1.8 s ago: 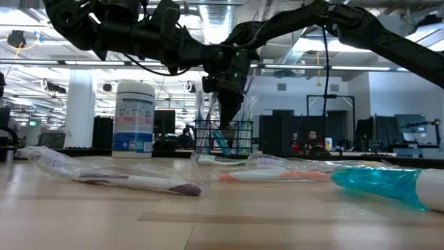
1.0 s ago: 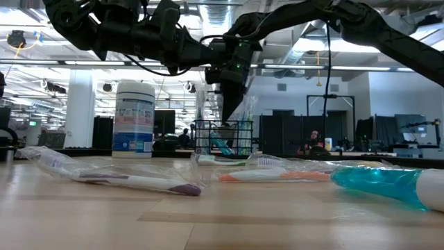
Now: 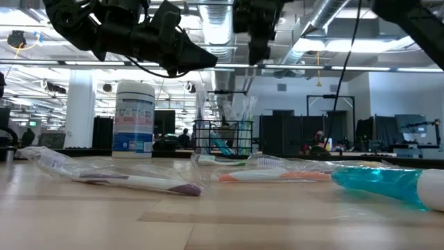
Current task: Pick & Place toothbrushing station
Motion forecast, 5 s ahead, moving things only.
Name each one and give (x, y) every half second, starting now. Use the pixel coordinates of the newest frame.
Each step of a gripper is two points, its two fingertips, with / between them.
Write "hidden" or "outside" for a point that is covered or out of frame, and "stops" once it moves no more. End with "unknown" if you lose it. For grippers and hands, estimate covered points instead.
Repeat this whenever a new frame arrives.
wrapped orange toothbrush: (300, 173) (300, 173) (300, 173) (300, 173) (300, 173) (300, 173) (300, 173) (300, 173) (309, 171) (310, 163) (303, 137)
robot's left gripper: (216, 63)/(217, 60) (215, 64)/(216, 62) (216, 63)/(216, 61) (217, 57)/(217, 54) (216, 52)/(215, 48) (216, 52)/(215, 48) (216, 52)/(215, 48) (216, 51)/(215, 47) stops
robot's right gripper: (251, 60)/(251, 66) (279, 48)/(278, 54) (313, 45)/(311, 52) (343, 52)/(339, 60) (354, 69)/(348, 76) (363, 127)/(356, 128) (364, 142)/(356, 143) (356, 154)/(348, 154) (354, 179)/(346, 177) (351, 183)/(349, 183) (339, 143)/(339, 143)

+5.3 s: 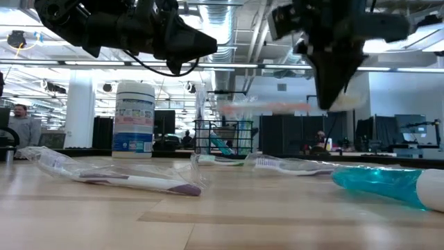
wrapped orange toothbrush: (291, 106) (277, 76) (268, 66) (253, 61) (248, 58) (228, 53) (215, 50) (208, 50) (210, 44) (217, 24) hidden
robot's left gripper: (217, 48)/(216, 44) (216, 47)/(215, 39) (209, 51)/(208, 41) (205, 59)/(203, 42) (199, 62)/(199, 39) (197, 62)/(196, 41) (193, 54)/(192, 42) (189, 49)/(189, 48) (192, 47)/(192, 47) (204, 34)/(204, 33) outside
robot's right gripper: (322, 109)/(322, 109) (303, 76)/(303, 76) (294, 72)/(294, 72) (280, 69)/(280, 69) (275, 67)/(275, 67) (259, 62)/(259, 62) (244, 58)/(244, 58) (240, 56)/(240, 56) (244, 42)/(242, 39) outside/(243, 0) outside

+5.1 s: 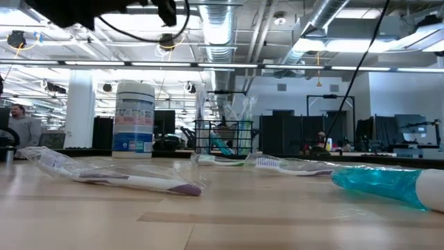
wrapped orange toothbrush: hidden hidden hidden hidden hidden hidden hidden (237, 37) (246, 61) (251, 70) (250, 81)
robot's right gripper: outside outside outside outside outside outside outside (240, 19)/(240, 19) (247, 43)/(247, 43) (252, 58)/(252, 58) (252, 66)/(252, 66)

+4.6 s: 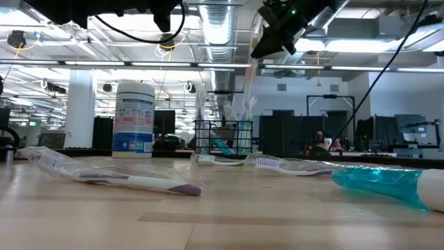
wrapped orange toothbrush: (252, 72) (250, 83) (250, 88) (250, 94) (251, 102) (249, 112) (247, 118) stops
robot's right gripper: (252, 57)/(252, 57) (252, 67)/(252, 67) (251, 69)/(251, 69) (253, 73)/(253, 73) (255, 77)/(255, 77) (251, 90)/(251, 90) (248, 103)/(248, 103) (246, 102)/(247, 103) (244, 99)/(248, 102) (243, 93)/(248, 97) (239, 72)/(244, 77)

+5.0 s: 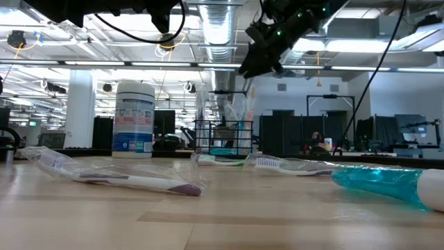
wrapped purple toothbrush: (309, 169) (309, 169) (309, 169) (309, 169) (309, 169) (309, 169) (309, 169) (309, 169) (309, 167) (309, 152) (308, 138)
robot's right gripper: (239, 72)/(244, 77) (248, 75)/(252, 79) (263, 74)/(264, 79) (276, 58)/(274, 65) (287, 46)/(284, 54) (297, 116)/(292, 117) (298, 148)/(292, 146) (299, 163)/(293, 160) (296, 164)/(291, 162) (290, 163)/(290, 163) (298, 155)/(298, 155)

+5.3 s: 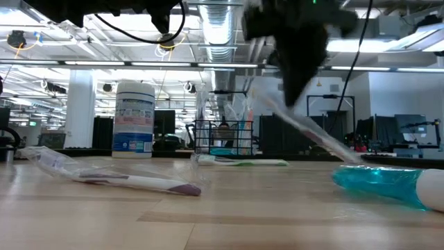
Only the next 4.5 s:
wrapped purple toothbrush: (308, 129) (266, 59) (245, 33) (231, 24) (228, 26) (236, 19) (230, 22) (228, 24) (220, 39) (210, 59)
robot's left gripper: outside outside outside outside (209, 3)/outside (227, 10)/outside (230, 2)/outside outside (224, 4)/(224, 3) (211, 39)/(211, 38)
robot's right gripper: (287, 109)/(287, 109) (265, 22)/(265, 22) outside outside outside outside outside outside (247, 22)/(247, 26) (249, 38)/(250, 41)

